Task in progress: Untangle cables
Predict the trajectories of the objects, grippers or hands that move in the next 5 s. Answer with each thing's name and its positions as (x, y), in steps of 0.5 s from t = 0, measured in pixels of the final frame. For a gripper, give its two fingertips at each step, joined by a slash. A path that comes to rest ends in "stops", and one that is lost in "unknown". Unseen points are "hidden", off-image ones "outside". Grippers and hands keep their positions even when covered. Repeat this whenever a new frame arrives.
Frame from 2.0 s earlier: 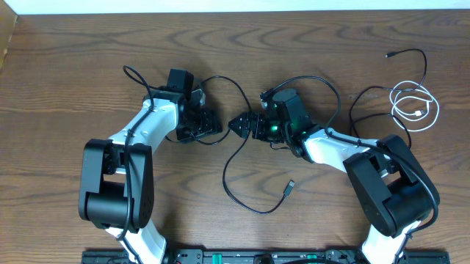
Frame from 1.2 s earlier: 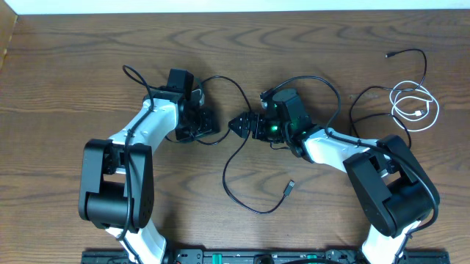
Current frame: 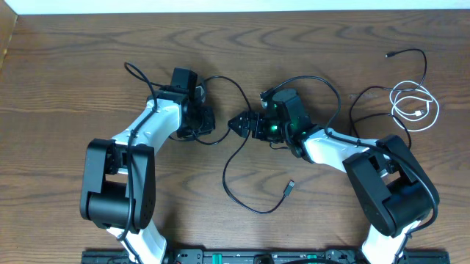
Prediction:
black USB cable: (232, 143) (232, 143) (232, 143) (232, 143) (233, 143) (235, 144) (234, 141) (233, 138) (234, 134) (238, 136) (243, 138)
robot's left gripper: (207, 130)/(210, 129) (202, 124)/(205, 123) (171, 123)/(172, 122) (163, 127)/(175, 118) (174, 127)/(189, 119) (188, 129)/(189, 128) (203, 132)/(204, 131) (204, 142)/(205, 142) (205, 148)/(206, 147) (218, 150)/(219, 149) (225, 148)/(230, 145)
robot's right gripper: (230, 124)/(252, 129) (237, 129)/(253, 131) (254, 143)/(257, 144) (238, 150)/(247, 150) (243, 155)/(250, 156) (241, 163)/(247, 165) (222, 156)/(232, 160) (220, 143)/(228, 148) (225, 130)/(231, 135) (233, 121)/(250, 135) (259, 133)/(288, 142)

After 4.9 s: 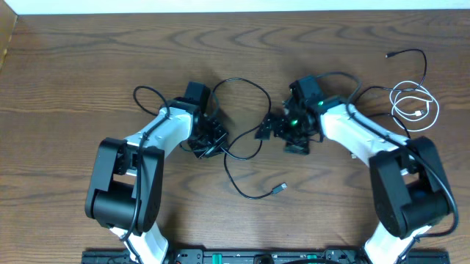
black USB cable: (243, 138) (244, 137) (245, 137) (245, 136) (245, 135) (251, 134) (257, 132) (260, 136) stops
robot's left gripper: (224, 150)/(228, 147) (202, 136)/(222, 124) (162, 133)/(185, 115) stops
robot's right gripper: (258, 136)/(285, 148) (234, 121)/(259, 120) (220, 135)/(220, 135) (220, 145)/(234, 141) (227, 146)/(231, 145) (232, 140)/(232, 140) (240, 144)/(240, 144) (234, 174)/(252, 165) (238, 180)/(266, 166) (229, 162)/(260, 156) (231, 159)/(254, 155)

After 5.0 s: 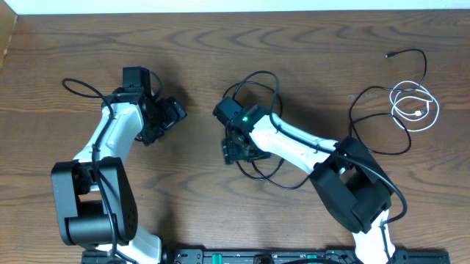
black USB cable: (260, 139) (261, 131) (253, 123) (243, 120) (234, 120) stops
robot's left gripper: (158, 133)/(182, 115) (159, 133)/(183, 115) (170, 128)/(194, 111) (179, 126)/(201, 109) (179, 126)/(202, 109) (199, 124)/(211, 117) (207, 124)/(209, 122) (208, 124)/(210, 122) (208, 124)/(210, 122) (208, 123)/(210, 122) (198, 129)/(218, 116)
robot's right gripper: (231, 159)/(254, 155) (241, 155)/(241, 155) (234, 139)/(234, 139) (222, 134)/(222, 134) (217, 132)/(217, 132) (214, 136)/(214, 136) (214, 138)/(215, 138) (210, 140)/(215, 138) (210, 142)/(212, 140) stops

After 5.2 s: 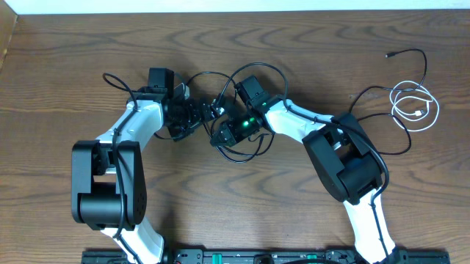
black USB cable: (231, 121) (231, 118) (232, 116) (236, 116) (255, 125) (237, 116) (232, 109) stops
robot's left gripper: (194, 130)/(216, 116) (177, 130)/(199, 113) (175, 131)/(198, 113) (175, 131)/(198, 113) (176, 130)/(194, 116) (182, 126)/(188, 121) (185, 119)/(197, 111) (192, 114)/(205, 108) (194, 119)/(206, 114) (193, 116)/(206, 110) (200, 121)/(205, 119)
robot's right gripper: (212, 143)/(212, 143) (215, 143)/(215, 143) (218, 145)/(218, 145) (249, 98)/(249, 98) (266, 90)/(266, 90) (237, 113)/(237, 113) (228, 129)/(228, 129) (224, 130)/(227, 128) (221, 137)/(234, 132) (220, 143)/(224, 142) (221, 141)/(221, 141)

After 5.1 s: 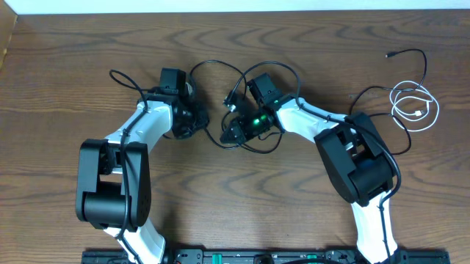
black USB cable: (232, 111) (233, 110) (234, 109) (235, 110) (236, 111) (237, 112) (239, 113) (245, 115) (251, 114) (268, 95) (336, 92)
robot's left gripper: (203, 126)/(207, 123) (197, 110)/(211, 103) (195, 107)/(206, 103) (205, 110)/(206, 110) (221, 127)/(222, 126) (223, 127)/(224, 126) (231, 125)/(232, 125) (220, 129)/(234, 118) (195, 123)/(207, 108) (191, 124)/(204, 109) (191, 124)/(204, 109)
robot's right gripper: (222, 140)/(222, 140) (224, 136)/(224, 136) (224, 136)/(224, 136) (224, 136)/(224, 136) (225, 132)/(227, 132) (225, 139)/(228, 137) (225, 139)/(228, 137) (225, 139)/(225, 139) (233, 139)/(233, 139) (264, 92)/(264, 92) (343, 83)/(343, 83)

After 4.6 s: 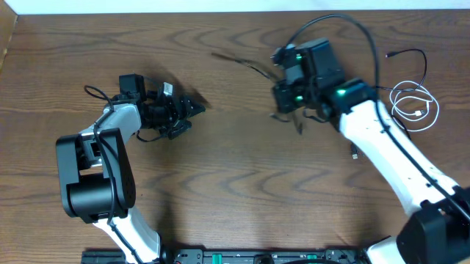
black USB cable: (272, 91) (352, 92) (339, 117) (339, 117) (339, 117) (345, 114) (371, 105) (375, 100) stops
thin black USB cable: (387, 108) (387, 108) (387, 108) (387, 108) (387, 108) (388, 108) (398, 103) (404, 101) stops
robot's left gripper: (191, 124)/(204, 109) (191, 124)/(204, 109) (190, 124)/(203, 109) (190, 124)/(203, 109) (190, 125)/(203, 110) (189, 125)/(203, 110) (189, 125)/(203, 110) (189, 126)/(203, 111) (193, 124)/(213, 113) stops
robot's right gripper: (281, 89)/(281, 89) (349, 85)/(352, 85) (331, 95)/(366, 95) (296, 103)/(309, 101) (279, 117)/(281, 117) (311, 124)/(314, 125) (365, 122)/(369, 123) (339, 116)/(364, 121) (326, 116)/(357, 123) stops

